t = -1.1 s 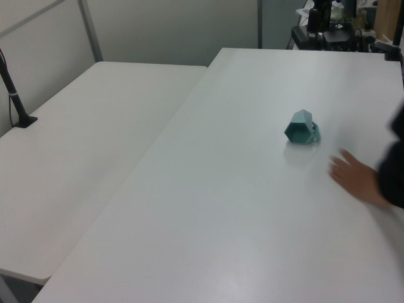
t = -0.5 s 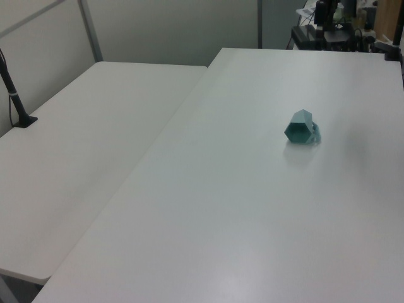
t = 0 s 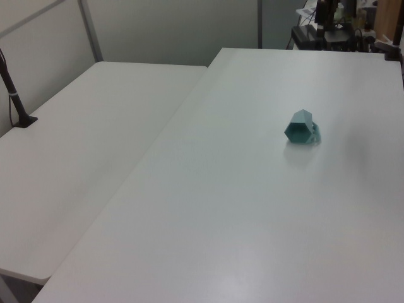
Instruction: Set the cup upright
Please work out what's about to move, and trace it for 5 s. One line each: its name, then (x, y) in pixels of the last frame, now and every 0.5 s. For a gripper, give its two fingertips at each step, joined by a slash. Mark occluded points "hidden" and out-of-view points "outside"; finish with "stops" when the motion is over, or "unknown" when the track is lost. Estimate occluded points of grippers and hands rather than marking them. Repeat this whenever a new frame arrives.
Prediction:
teal hexagonal mug: (302, 127) (302, 127) (302, 127) (302, 127) (302, 127) (302, 127) (302, 127) (301, 127) (301, 126) (299, 121) (293, 105)
gripper: (329, 25)/(320, 36) (315, 37)/(306, 55) (294, 76)/(285, 105) (293, 107)/(287, 136) (300, 113)/(295, 141) (299, 109)/(294, 136) (299, 112)/(296, 133) (297, 116)/(296, 119) (298, 115)/(298, 119) (298, 111)/(298, 113) (295, 93)/(295, 94)

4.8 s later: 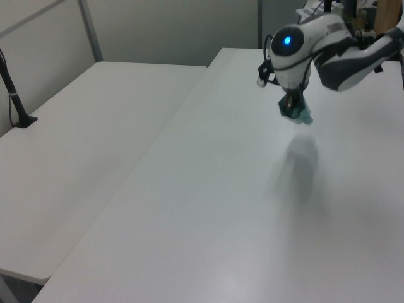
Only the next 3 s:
teal hexagonal mug: (295, 108) (291, 101) (287, 103) (294, 121) (292, 128) stops
gripper: (297, 97)/(296, 99) (294, 87)/(294, 87) (291, 96)/(290, 96) (299, 112)/(298, 112) (297, 118)/(296, 119) (305, 111)/(296, 118) (298, 75)/(283, 83)

